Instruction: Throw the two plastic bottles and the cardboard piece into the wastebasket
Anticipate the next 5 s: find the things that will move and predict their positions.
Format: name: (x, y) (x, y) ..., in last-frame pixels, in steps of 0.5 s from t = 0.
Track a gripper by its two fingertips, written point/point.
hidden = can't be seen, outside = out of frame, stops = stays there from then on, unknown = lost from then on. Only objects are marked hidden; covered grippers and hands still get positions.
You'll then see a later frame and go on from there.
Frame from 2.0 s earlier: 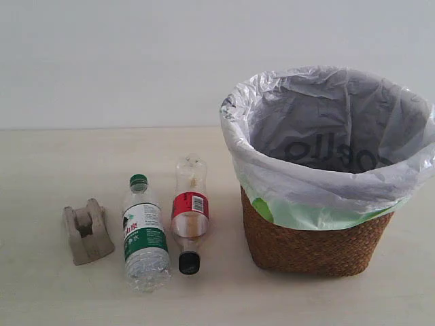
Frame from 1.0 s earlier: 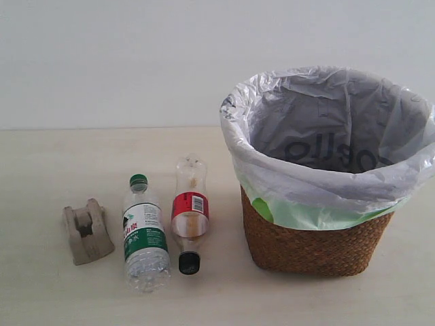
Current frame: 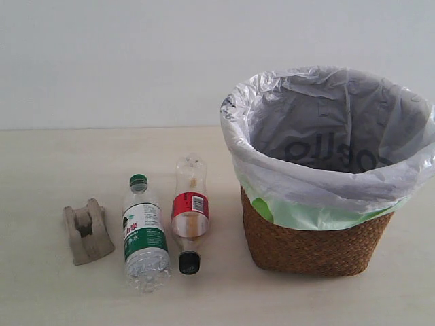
cardboard piece: (88, 233) (88, 233) (88, 233) (81, 229) (41, 208) (20, 197) hidden (180, 16) (199, 153) (175, 305) (170, 310)
green-label plastic bottle: (145, 235) (145, 235) (145, 235) (145, 235) (145, 235) (145, 235) (145, 235) (145, 235) (142, 235) (134, 237) (136, 238)
red-label plastic bottle: (190, 211) (190, 211) (190, 211) (190, 211) (190, 211) (190, 211) (190, 211) (190, 211) (194, 210) (212, 203) (208, 204)
black robot gripper: outside (8, 194)/(49, 170) (44, 252)/(108, 217) (47, 248)/(103, 218) (22, 216)/(58, 206) (8, 198)/(33, 200) outside (173, 10)/(182, 0) (177, 28)/(209, 2) (111, 40)/(179, 22) (86, 120)/(157, 114)

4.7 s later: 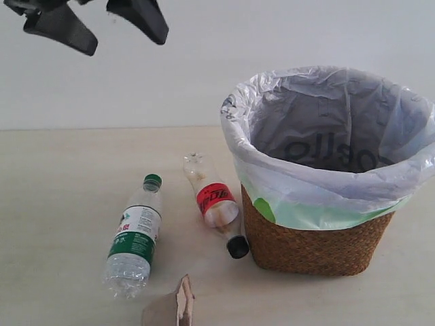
cardboard piece: (170, 310) (170, 310) (170, 310) (170, 310) (170, 310) (170, 310) (170, 310) (171, 311) (167, 313) (67, 286) hidden
red-label plastic bottle: (215, 202) (204, 205) (192, 209) (188, 210) (190, 209) (192, 209) (190, 209) stops
black robot gripper: (93, 52)/(163, 43) (81, 166)/(153, 161) (69, 280)/(143, 279) (80, 325)/(152, 325) (106, 325)/(174, 323) (133, 325)/(196, 322) (133, 325)/(195, 322) (147, 325)/(190, 323) (156, 324)/(182, 323) (53, 292)/(80, 282) outside

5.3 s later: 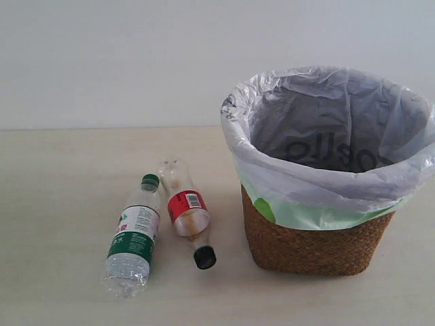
cardboard piece: hidden (41, 151) (203, 34) hidden hidden hidden hidden hidden hidden hidden hidden
green-label plastic bottle: (135, 238) (135, 238) (135, 238) (135, 238) (135, 238) (135, 238) (135, 238) (135, 237) (131, 235) (51, 215) (4, 201)
red-label plastic bottle: (188, 209) (188, 209) (188, 209) (188, 209) (188, 209) (188, 209) (188, 209) (188, 209) (192, 209) (196, 208) (197, 207)
black robot gripper: outside outside (189, 22)/(201, 8) (171, 22)/(202, 16) (74, 98)/(139, 97) (89, 174)/(141, 172) (100, 229)/(147, 225) (104, 247)/(155, 244) (112, 247)/(154, 246) (32, 223)/(73, 224) (0, 218)/(8, 218)

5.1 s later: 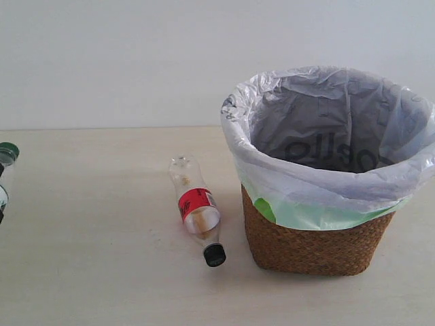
green-label plastic bottle: (1, 200) (127, 78) (224, 63) (295, 144) (309, 160) stops
red-label plastic bottle: (197, 207) (198, 207) (199, 206) (199, 206) (199, 206) (199, 206) (196, 208) (167, 210) (80, 209) (60, 169) (166, 82)
black robot gripper: (0, 219)/(1, 219) (118, 94)/(135, 70) (155, 81)/(191, 56) (122, 168)/(181, 162) (142, 190)/(201, 184) (160, 197)/(217, 190) (167, 209)/(214, 200) (151, 202)/(186, 197) (66, 194)/(103, 192) (50, 153)/(80, 143) (156, 76)/(178, 46)

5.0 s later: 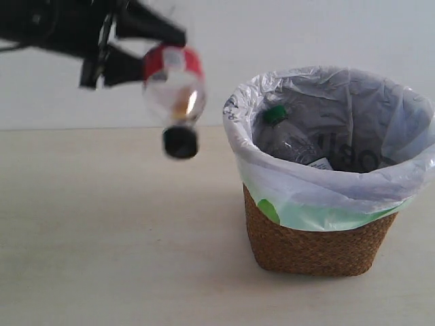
green-label plastic bottle: (309, 160) (301, 162) stops
red-label plastic bottle: (173, 76) (363, 168) (360, 173) stops
black robot gripper: (163, 71)/(185, 39) (149, 67)/(212, 37) (90, 131)/(120, 133) (31, 159)/(39, 157) outside outside outside outside outside outside outside

